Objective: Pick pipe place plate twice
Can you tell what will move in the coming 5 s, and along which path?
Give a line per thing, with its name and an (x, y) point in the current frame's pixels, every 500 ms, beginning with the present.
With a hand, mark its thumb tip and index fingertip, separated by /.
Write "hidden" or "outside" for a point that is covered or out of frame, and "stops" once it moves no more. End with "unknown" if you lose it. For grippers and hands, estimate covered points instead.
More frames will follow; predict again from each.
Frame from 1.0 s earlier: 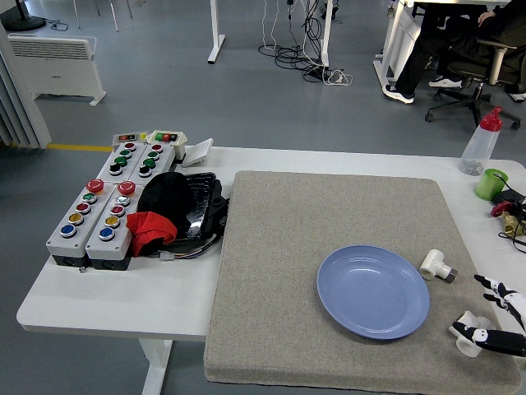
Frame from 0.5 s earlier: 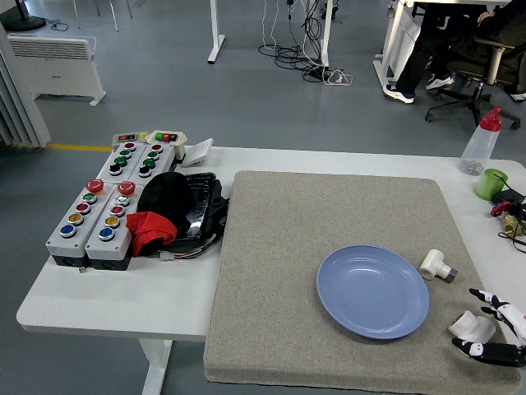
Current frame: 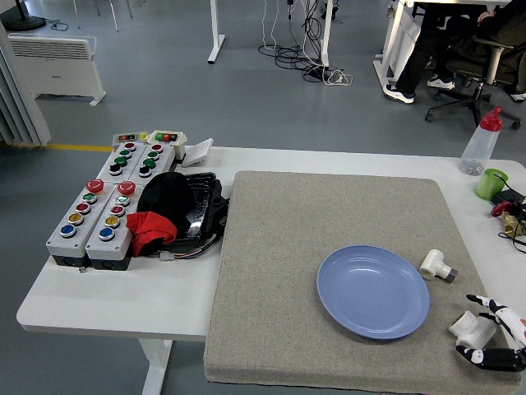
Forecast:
white tee pipe fitting with metal inner thread: (473, 332) (472, 332) (471, 315) (439, 284) (376, 275) (348, 278) (352, 286) stops
black and white five-fingered robot hand: (457, 347)/(468, 296) (461, 345)/(461, 305) (459, 328)/(462, 292) (426, 296)/(427, 260) (366, 290)/(362, 254) (343, 294)/(332, 258) (339, 290)/(329, 252) (386, 252)/(379, 215) (445, 257)/(442, 220) (434, 277)/(428, 243) (431, 276)/(427, 239)

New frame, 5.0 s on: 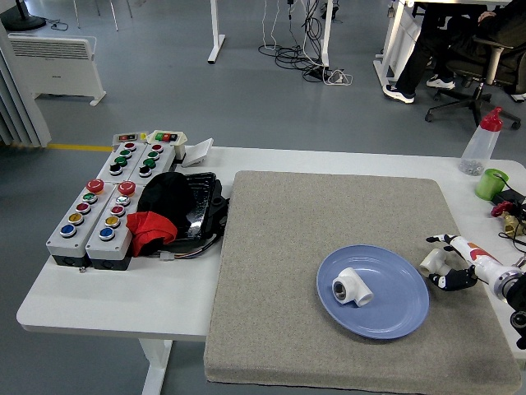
white tee pipe fitting with protruding metal nut: (437, 265) (437, 265) (437, 266) (432, 254) (404, 271) (386, 301) stops
black and white five-fingered robot hand: (431, 276)/(427, 239) (427, 279)/(424, 243) (428, 276)/(424, 253) (424, 266)/(418, 241) (398, 287)/(385, 260) (388, 314)/(375, 271) (380, 287)/(376, 233) (471, 205)/(470, 187) outside outside outside

